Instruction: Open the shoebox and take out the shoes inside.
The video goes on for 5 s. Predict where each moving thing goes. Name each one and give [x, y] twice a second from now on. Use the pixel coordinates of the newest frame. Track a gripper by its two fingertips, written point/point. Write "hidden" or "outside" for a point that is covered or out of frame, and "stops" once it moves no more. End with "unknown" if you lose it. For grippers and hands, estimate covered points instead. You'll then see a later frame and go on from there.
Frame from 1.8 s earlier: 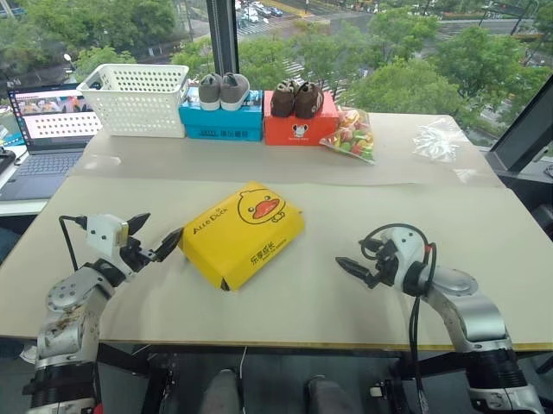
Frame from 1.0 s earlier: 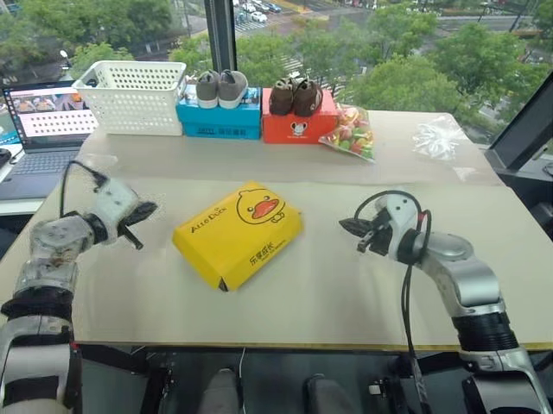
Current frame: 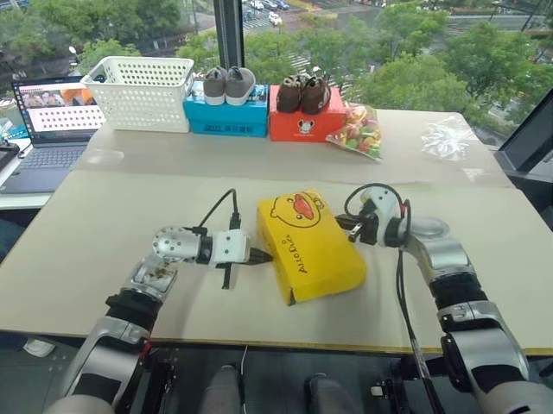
yellow-lidded shoebox: [310, 247] [314, 254] [313, 257] [291, 252] [269, 255] [264, 259] stops
left gripper: [272, 256]/[272, 260] [259, 249]/[260, 253] [232, 204]/[232, 233] [201, 165]/[201, 215] [174, 142]/[178, 203] [166, 155]/[175, 211] [167, 170]/[177, 220] [166, 172]/[177, 223] [160, 176]/[174, 228] [154, 180]/[171, 232] [152, 181]/[169, 232]
right gripper: [334, 219]/[334, 216] [346, 232]/[348, 229] [342, 250]/[343, 247] [311, 218]/[311, 214] [213, 197]/[213, 193] [219, 212]/[222, 200] [268, 238]/[262, 212] [273, 261]/[253, 230] [271, 257]/[254, 232] [269, 252]/[256, 234] [264, 251]/[249, 231]

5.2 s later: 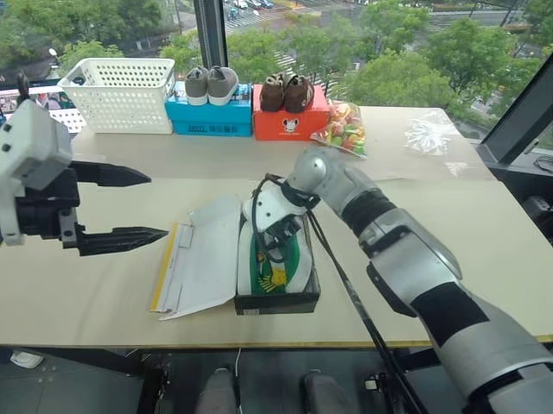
yellow-lidded shoebox: [259, 260] [260, 262] [252, 258] [245, 253] [241, 245] [236, 236] stops
green shoe with white sole: [257, 257] [261, 261] [252, 257] [245, 251] [261, 163] [277, 76] [325, 144] [345, 211] [349, 224] stops
green shoe with white sole: [295, 256] [296, 258] [287, 257] [278, 253] [272, 246] [265, 239] stops
left gripper: [151, 180]/[168, 232] [149, 180]/[166, 232] [155, 175]/[170, 227] [162, 168]/[176, 220] [169, 174]/[181, 224] [176, 180]/[185, 229] [183, 186]/[191, 233] [187, 189]/[194, 235] [174, 192]/[182, 237] [166, 196]/[176, 241] [157, 198]/[169, 244]
right gripper: [262, 256]/[246, 236] [264, 260]/[252, 247] [259, 255]/[247, 242] [256, 248]/[244, 235] [276, 181]/[272, 172] [297, 114]/[301, 109] [343, 165]/[346, 161] [372, 209]/[374, 205] [311, 205]/[315, 168] [255, 254]/[236, 215] [258, 259]/[238, 222]

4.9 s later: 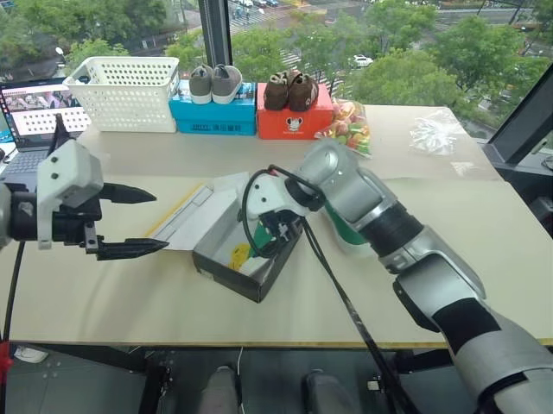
green shoe with white sole: [265, 239] [260, 239] [259, 240] [257, 239] [221, 205] [367, 135] [414, 182] [394, 203] [389, 207] stops
left gripper: [157, 198]/[169, 244] [157, 198]/[169, 243] [156, 198]/[170, 243] [156, 198]/[170, 241] [158, 194]/[171, 240] [168, 194]/[180, 238] [180, 194]/[189, 238] [183, 193]/[192, 237] [181, 184]/[198, 223] [164, 198]/[193, 224] [138, 207]/[179, 222]
right gripper: [258, 258]/[238, 221] [256, 262]/[238, 226] [252, 268]/[237, 237] [248, 262]/[239, 242] [191, 205]/[206, 184] [340, 143]/[354, 124] [384, 188]/[394, 174] [356, 196]/[369, 182] [327, 151]/[350, 132] [343, 192]/[373, 181] [361, 239]/[395, 230]

